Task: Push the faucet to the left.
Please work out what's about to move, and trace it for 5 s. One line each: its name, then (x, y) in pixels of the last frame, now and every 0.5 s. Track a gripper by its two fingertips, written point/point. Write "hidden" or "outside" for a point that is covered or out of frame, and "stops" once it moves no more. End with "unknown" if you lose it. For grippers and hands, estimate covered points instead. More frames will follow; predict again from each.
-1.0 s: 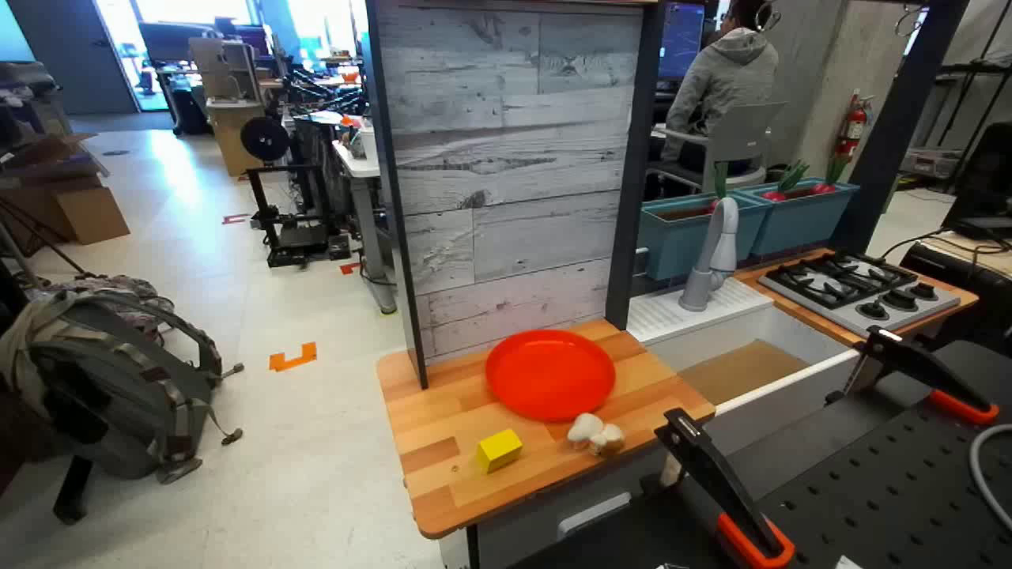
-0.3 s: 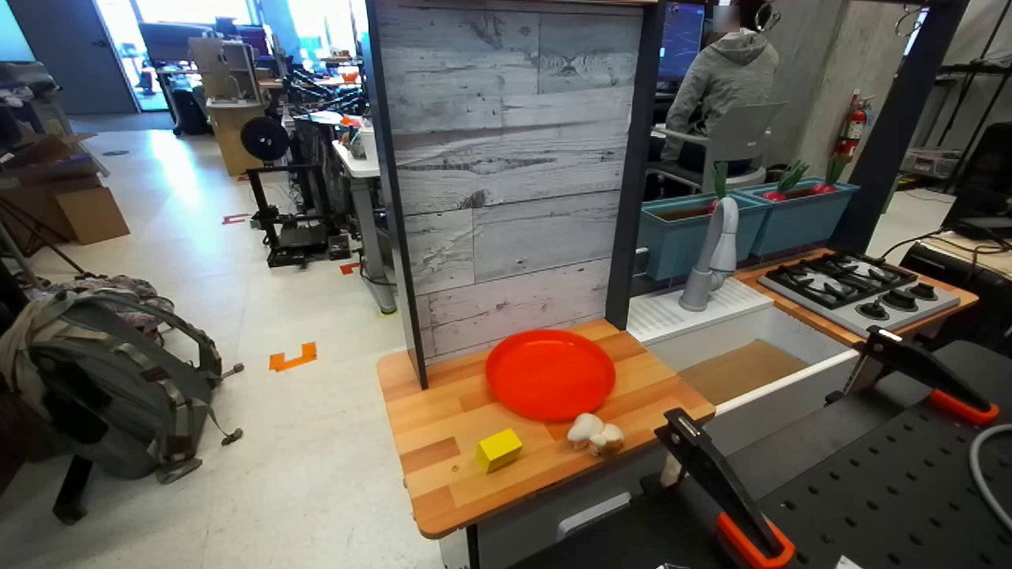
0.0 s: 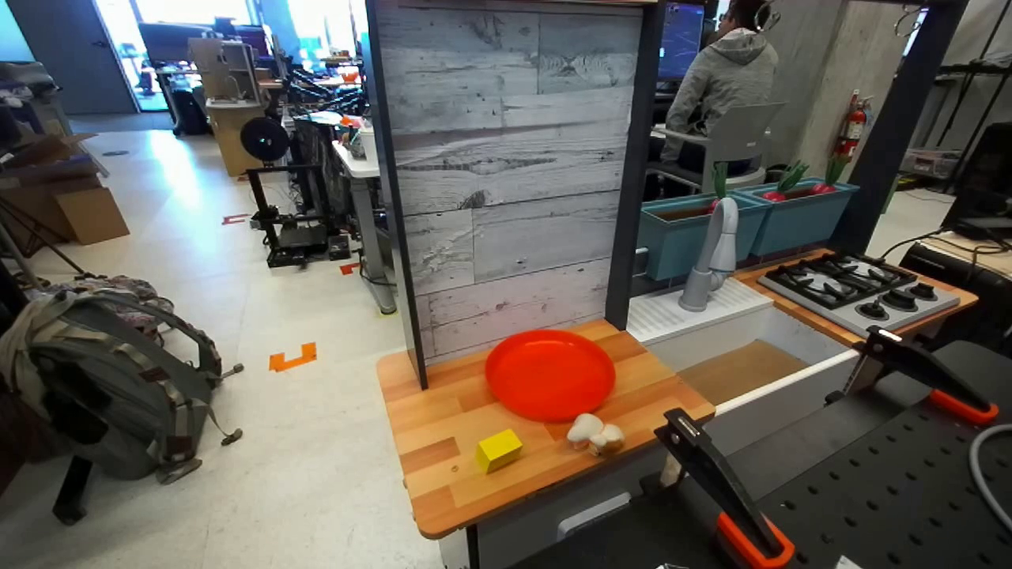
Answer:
gripper: outside (801, 32)/(697, 26) (766, 107)/(685, 98) (762, 158)/(692, 149) (777, 192)/(711, 184) (776, 214)/(713, 203) (769, 232)/(709, 222) (745, 245)/(719, 240) (736, 243)/(718, 241) (726, 243)/(709, 239) (708, 240)/(692, 234)

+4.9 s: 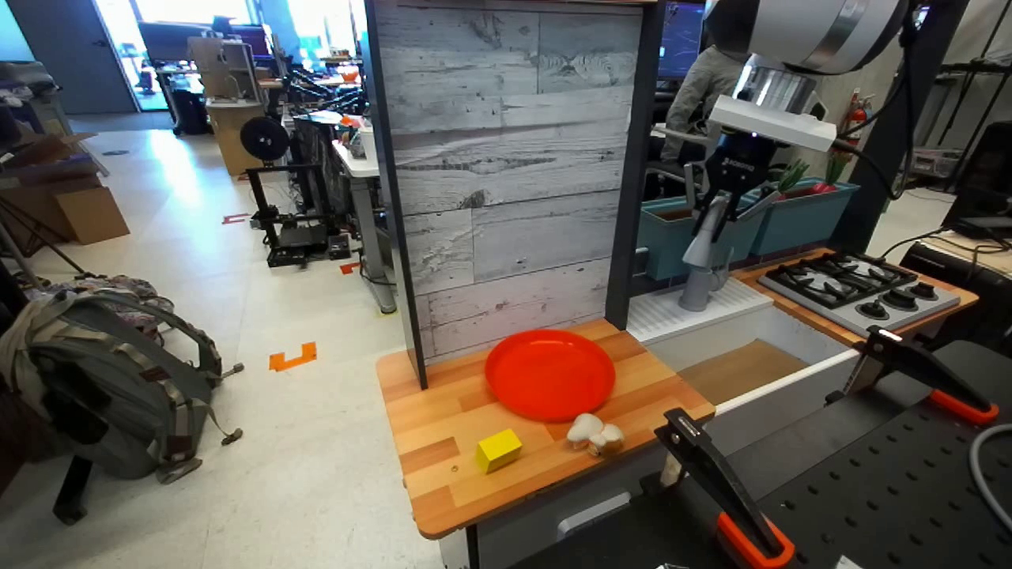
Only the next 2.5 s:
gripper: (713, 241)/(696, 236) (704, 239)/(688, 232) (698, 237)/(682, 230) (690, 222)/(649, 199) (683, 207)/(633, 178) (730, 192)/(671, 164)

